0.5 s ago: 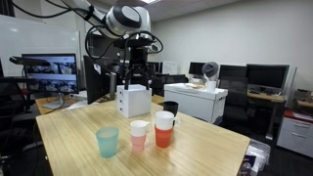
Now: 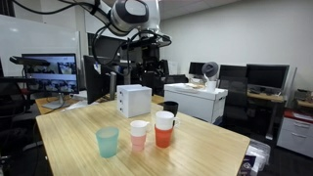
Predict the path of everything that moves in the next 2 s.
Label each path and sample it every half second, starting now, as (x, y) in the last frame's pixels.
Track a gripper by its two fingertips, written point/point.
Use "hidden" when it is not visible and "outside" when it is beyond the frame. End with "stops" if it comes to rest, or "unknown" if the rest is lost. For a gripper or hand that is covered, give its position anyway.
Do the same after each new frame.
gripper: (161, 87)/(144, 87) (162, 96)/(148, 94) (162, 100)/(148, 98) (158, 101)/(143, 99) (158, 101)/(143, 99)

